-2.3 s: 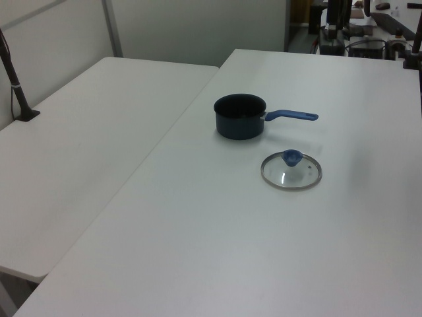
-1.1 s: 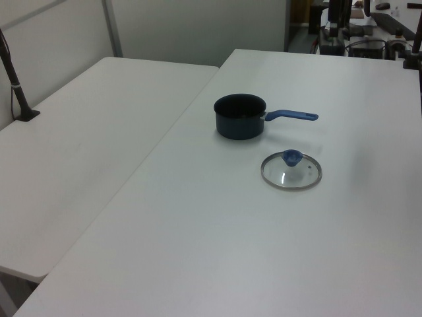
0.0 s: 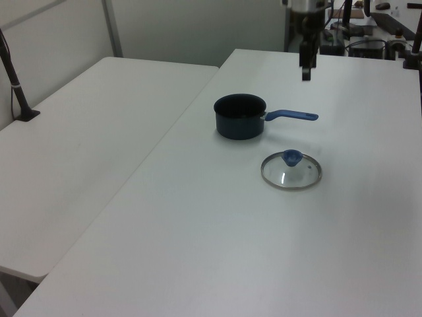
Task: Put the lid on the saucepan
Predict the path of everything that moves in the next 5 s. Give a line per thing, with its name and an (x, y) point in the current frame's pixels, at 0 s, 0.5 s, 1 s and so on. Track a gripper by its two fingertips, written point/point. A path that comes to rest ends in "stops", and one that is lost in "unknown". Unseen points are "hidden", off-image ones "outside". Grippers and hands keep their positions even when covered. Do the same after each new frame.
glass lid with blue knob: (291, 170) (291, 170) (291, 170) (291, 170) (291, 170) (291, 170) (291, 170) (291, 169) (292, 166) (298, 151) (305, 125)
gripper: (312, 69)/(307, 81) (300, 114)/(295, 129) (296, 134)/(292, 150) (296, 138)/(293, 155) (298, 143)/(295, 160) (298, 149)/(296, 166) (296, 153)/(292, 169) (295, 155)/(292, 168) (295, 155)/(292, 168) (303, 135)/(300, 147) (309, 108)/(306, 119)

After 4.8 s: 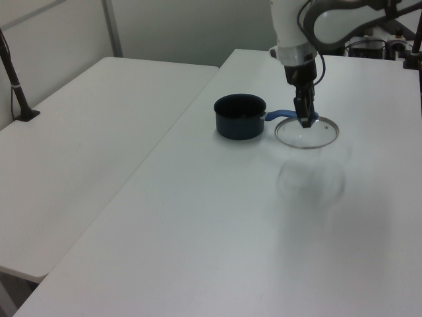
glass lid with blue knob: (307, 131) (302, 115) (285, 108) (268, 101) (257, 104) (252, 104) (247, 104) (245, 105) (245, 105) (243, 104) (240, 103)
gripper: (311, 116)/(307, 128) (307, 100)/(302, 110) (291, 93)/(284, 103) (275, 87)/(264, 95) (267, 92)/(253, 99) (263, 94)/(246, 98) (258, 96)/(242, 100) (256, 90)/(242, 95) (255, 96)/(241, 101) (253, 94)/(238, 99) (250, 90)/(235, 94)

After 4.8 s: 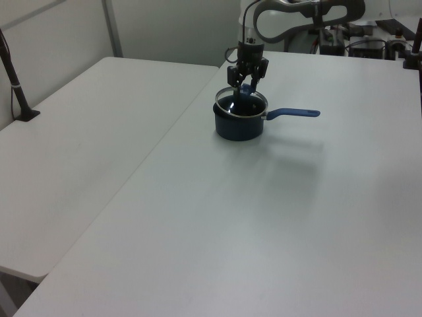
glass lid with blue knob: (241, 102) (237, 104) (235, 105) (236, 108) (235, 111) (235, 111) (236, 111) (239, 111) stops
gripper: (252, 92)/(237, 97) (246, 91)/(231, 95) (245, 97)/(230, 101) (245, 98)/(230, 103) (246, 101)/(227, 107) (249, 100)/(227, 107) (248, 100)/(228, 107) (248, 102)/(234, 108) (251, 102)/(235, 109) (254, 98)/(232, 106) (278, 58)/(261, 67)

